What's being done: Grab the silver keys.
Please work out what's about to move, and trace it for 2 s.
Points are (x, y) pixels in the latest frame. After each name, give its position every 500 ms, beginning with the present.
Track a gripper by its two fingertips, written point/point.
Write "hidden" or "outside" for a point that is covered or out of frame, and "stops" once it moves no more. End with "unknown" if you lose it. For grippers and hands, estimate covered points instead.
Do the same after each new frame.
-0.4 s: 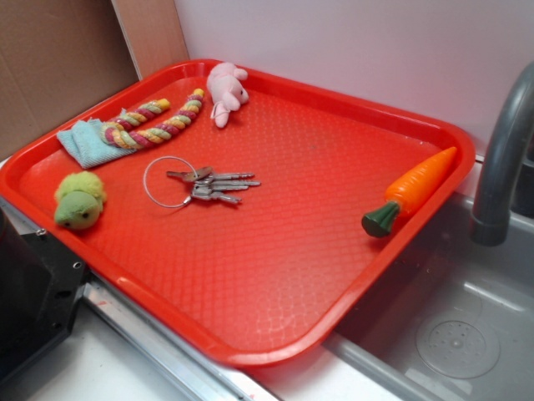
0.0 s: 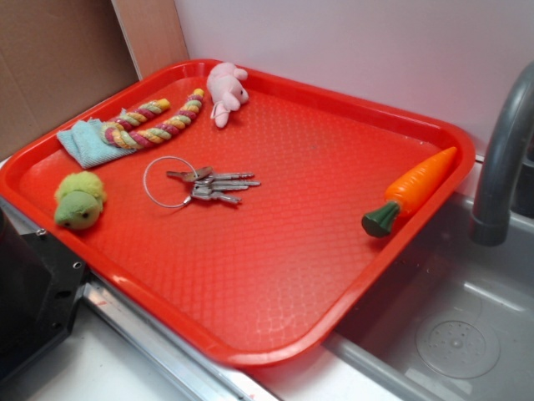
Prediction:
robot's right gripper: outside (56, 43)/(96, 41) (116, 130)/(159, 132) (142, 181)/(183, 186) (179, 184)/(206, 190)

